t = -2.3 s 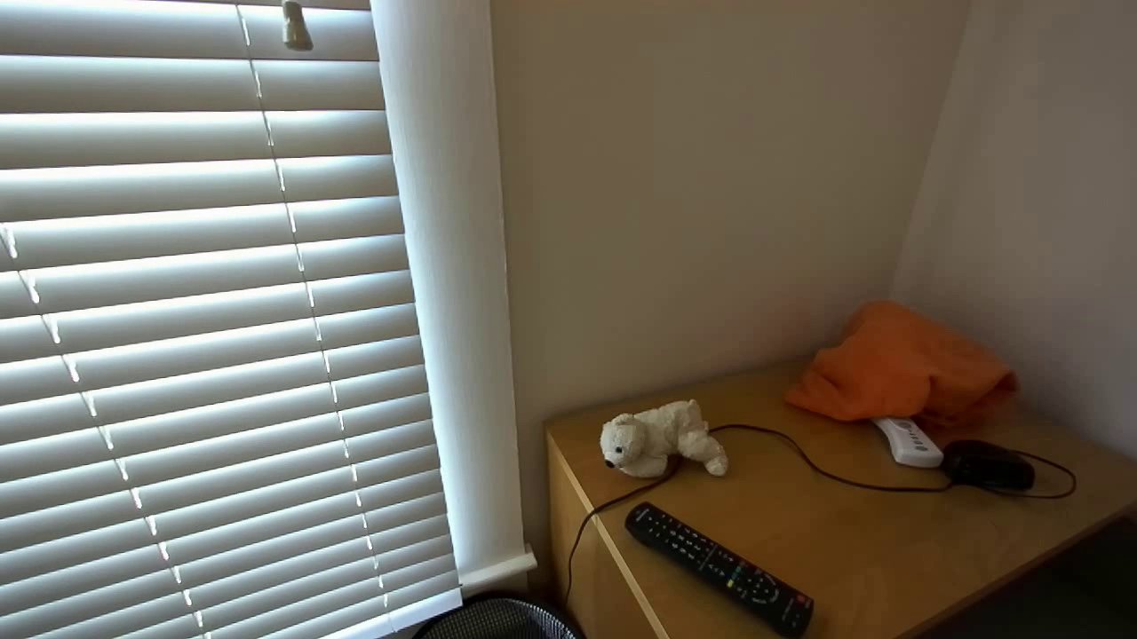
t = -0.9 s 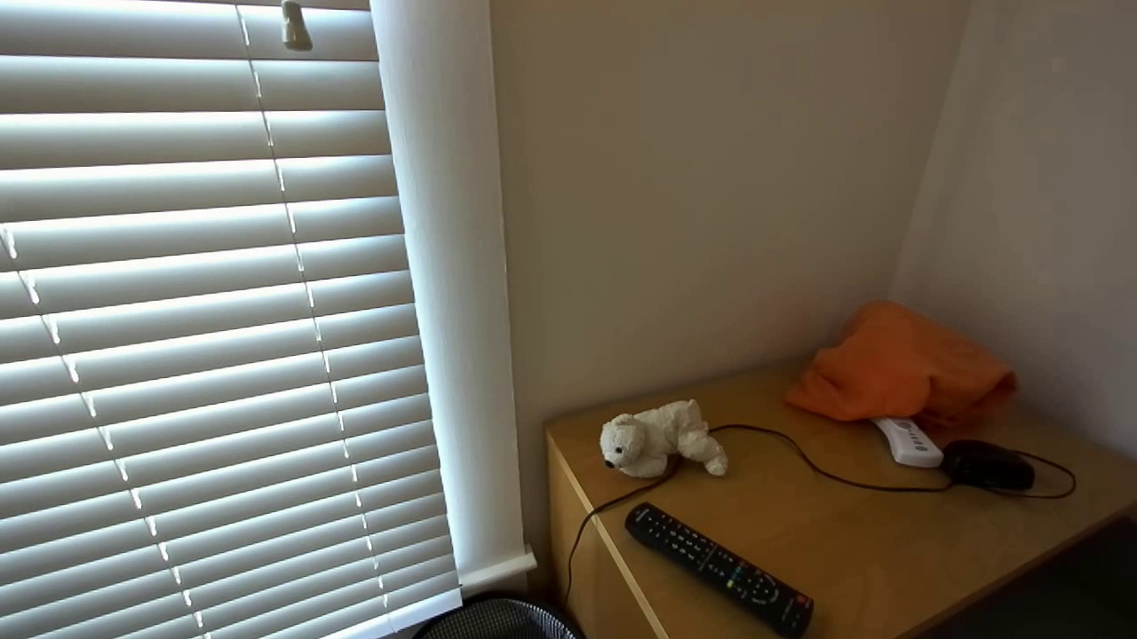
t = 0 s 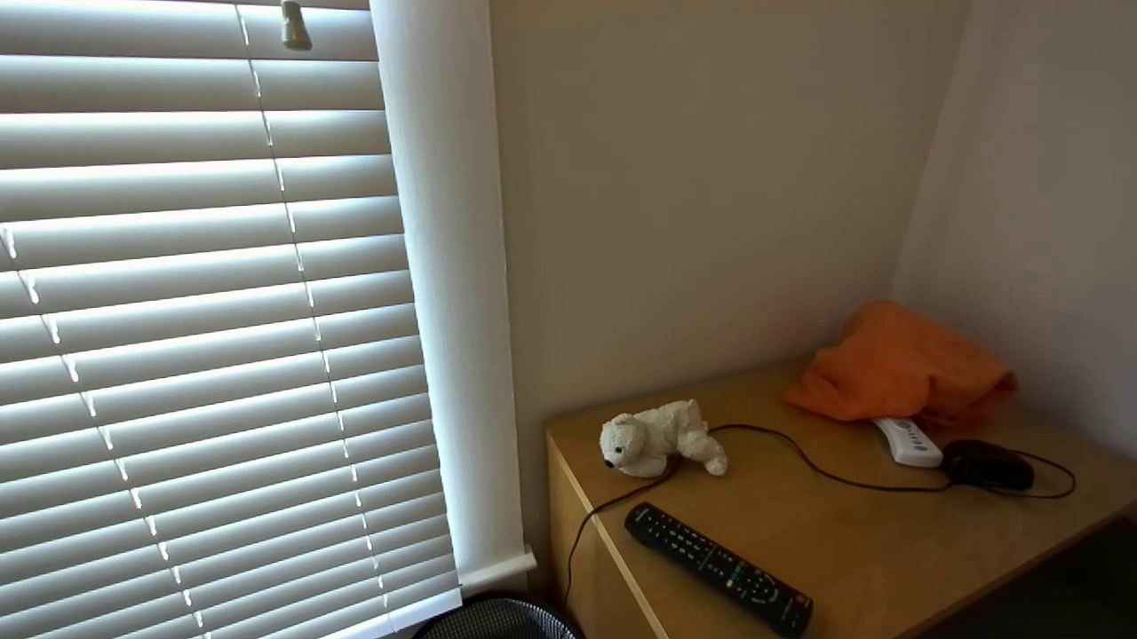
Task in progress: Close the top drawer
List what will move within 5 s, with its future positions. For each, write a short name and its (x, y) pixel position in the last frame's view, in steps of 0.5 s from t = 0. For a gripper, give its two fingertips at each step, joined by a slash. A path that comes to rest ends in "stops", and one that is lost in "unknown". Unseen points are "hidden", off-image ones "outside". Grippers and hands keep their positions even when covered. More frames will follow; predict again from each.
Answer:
wooden top drawer: (1071, 600) (1071, 600) (1071, 600) (1071, 600) (1066, 597) (1053, 592) (1044, 589) stops
black robot gripper: outside outside outside outside outside (1023, 633)/(1033, 627) (990, 628)/(999, 621) (982, 623)/(991, 616) (981, 621)/(990, 614) (981, 621)/(990, 614) outside

